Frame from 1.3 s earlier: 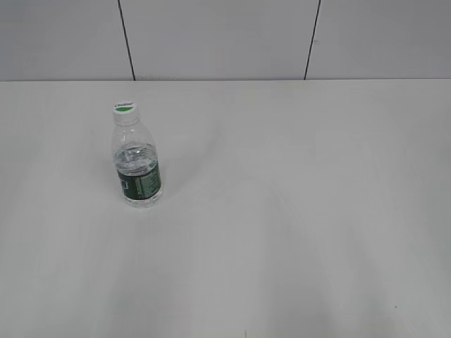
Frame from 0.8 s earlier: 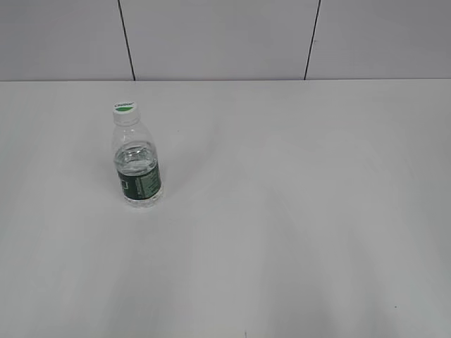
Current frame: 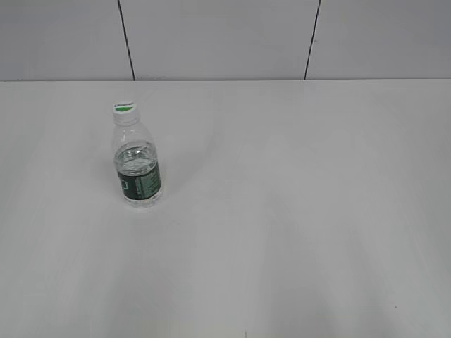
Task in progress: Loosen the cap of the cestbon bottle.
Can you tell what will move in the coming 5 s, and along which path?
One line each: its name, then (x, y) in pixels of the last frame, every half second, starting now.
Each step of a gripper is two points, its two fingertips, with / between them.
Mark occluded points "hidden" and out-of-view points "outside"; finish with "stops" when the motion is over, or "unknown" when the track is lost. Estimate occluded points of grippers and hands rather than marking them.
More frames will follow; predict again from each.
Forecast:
robot's left gripper: outside outside outside outside (8, 76)/(25, 81) (53, 134)/(63, 145) (75, 154)/(81, 166) (71, 144)/(77, 155) (71, 142)/(77, 153) (62, 130)/(79, 149) (70, 142)/(84, 160)

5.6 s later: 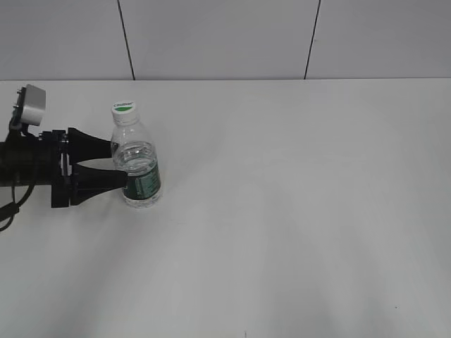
clear water bottle with green label: (136, 158) (136, 158) (136, 157) (138, 156) (153, 155) (219, 148) (235, 148) (235, 161) (235, 170) stops
robot's left gripper: (121, 153)/(126, 174) (157, 160)/(159, 181) (158, 160)/(160, 182) (158, 162)/(160, 178) (175, 164)/(176, 181) (244, 154)/(246, 175) (257, 154)/(260, 174) (254, 175)/(258, 194) (255, 177)/(259, 196) stops

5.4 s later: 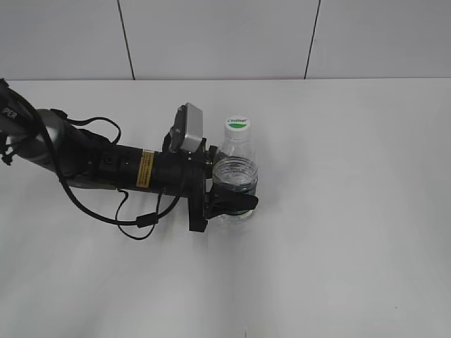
robot's right gripper: outside (447, 82)/outside (304, 81)/(340, 93) (234, 90)/(269, 99) (225, 113)/(261, 116) (220, 122)/(255, 124) (217, 124)/(250, 125) (220, 129)/(253, 129) (221, 126)/(248, 126) (221, 127)/(249, 127) (224, 132)/(248, 132)

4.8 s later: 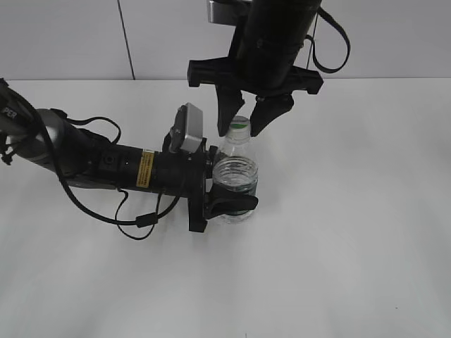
robot's right gripper: (221, 133)/(248, 132) (226, 133)/(249, 132) (227, 137)/(243, 127) (226, 141)/(232, 126) (228, 143)/(228, 126) (232, 144)/(224, 127) (232, 145)/(225, 127) (232, 145)/(226, 127) (233, 146)/(227, 126) (232, 146)/(228, 126) (233, 137)/(233, 115)

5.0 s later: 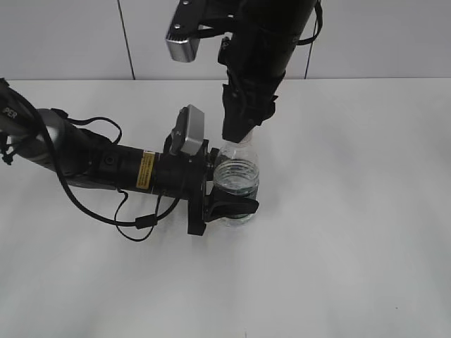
robot's right gripper: (232, 137)/(231, 115) (234, 122)/(247, 104) (227, 115)/(255, 110) (223, 112)/(254, 114) (219, 121)/(250, 123) (219, 123)/(250, 125) (218, 134)/(249, 136) (219, 134)/(248, 136) (226, 132)/(249, 133) (227, 135)/(248, 130) (232, 139)/(243, 126)

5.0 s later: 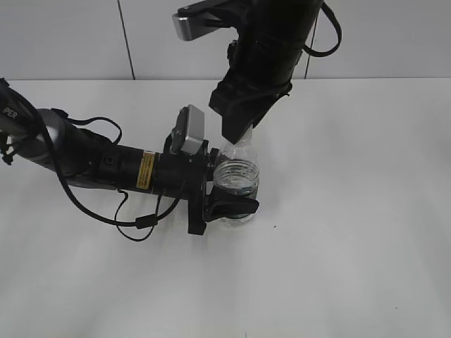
robot's right gripper: (231, 138)/(244, 126) (236, 140)/(238, 123) (240, 140)/(235, 122) (240, 140)/(234, 122) (241, 140)/(234, 123) (241, 143)/(233, 120) (241, 144)/(234, 118) (239, 144)/(236, 118) (238, 144)/(236, 118) (234, 143)/(235, 117) (232, 133)/(237, 108)

